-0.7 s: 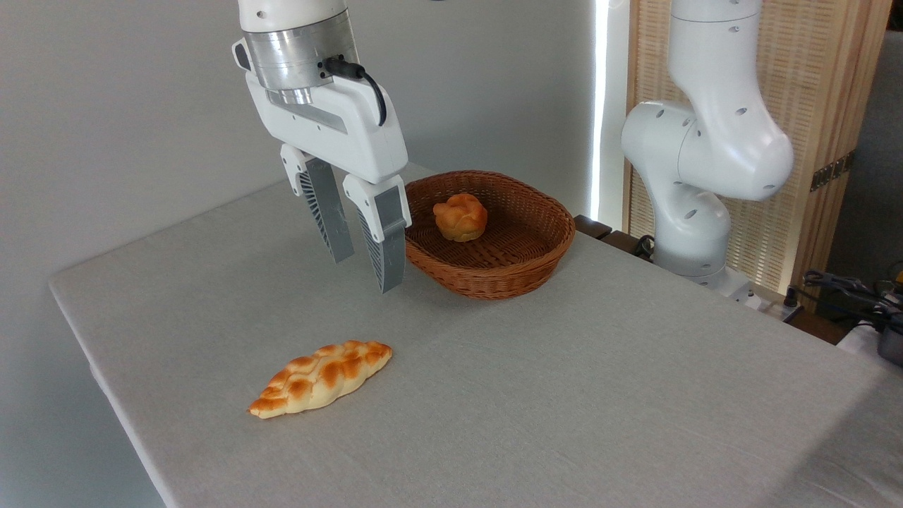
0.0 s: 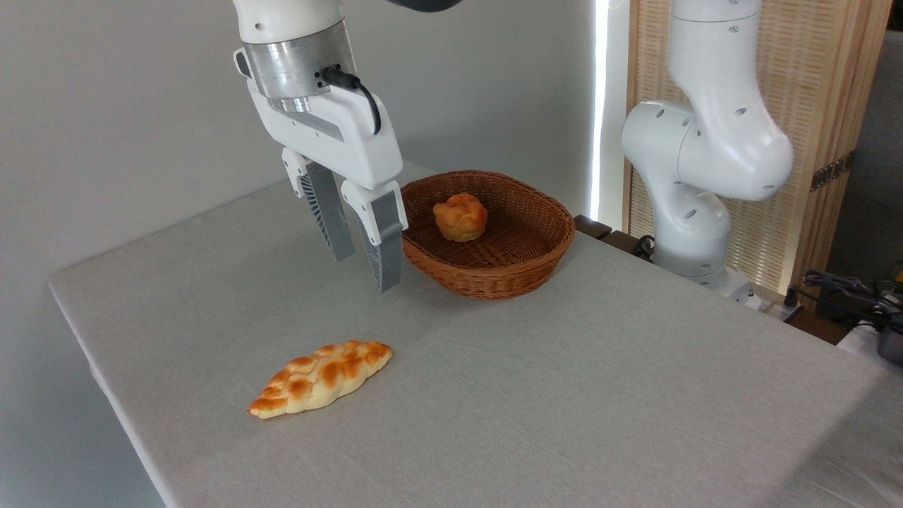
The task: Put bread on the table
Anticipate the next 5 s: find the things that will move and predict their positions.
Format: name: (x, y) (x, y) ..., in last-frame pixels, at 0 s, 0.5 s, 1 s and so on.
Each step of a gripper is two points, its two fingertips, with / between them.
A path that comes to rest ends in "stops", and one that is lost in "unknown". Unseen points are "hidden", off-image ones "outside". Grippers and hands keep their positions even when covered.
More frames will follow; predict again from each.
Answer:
round golden bread roll: (460, 217) (460, 217) (460, 217) (460, 217) (460, 217) (459, 217) (459, 217) (391, 226) (308, 238) (296, 270) (284, 302)
white gripper with gray fingers: (343, 260)/(385, 291) (413, 179)/(448, 207) (467, 166)/(485, 190) (461, 182)/(470, 206) (458, 191)/(465, 214) (458, 199)/(465, 220) (459, 207)/(464, 226) (389, 214)/(398, 233) (305, 223)/(317, 244) (285, 244)/(302, 269) (265, 265)/(286, 294)

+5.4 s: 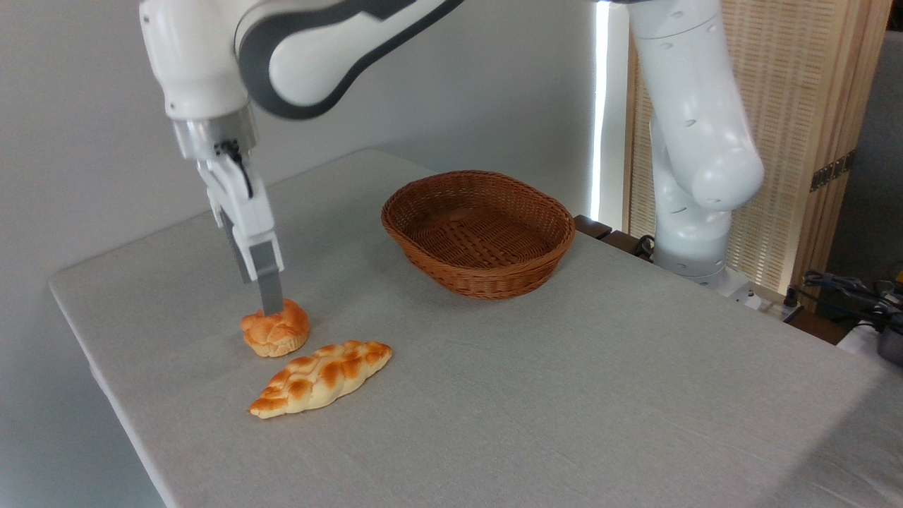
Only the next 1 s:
white gripper with gray fingers: (250, 282)/(274, 313) (316, 248)/(368, 282) (315, 246)/(361, 277)

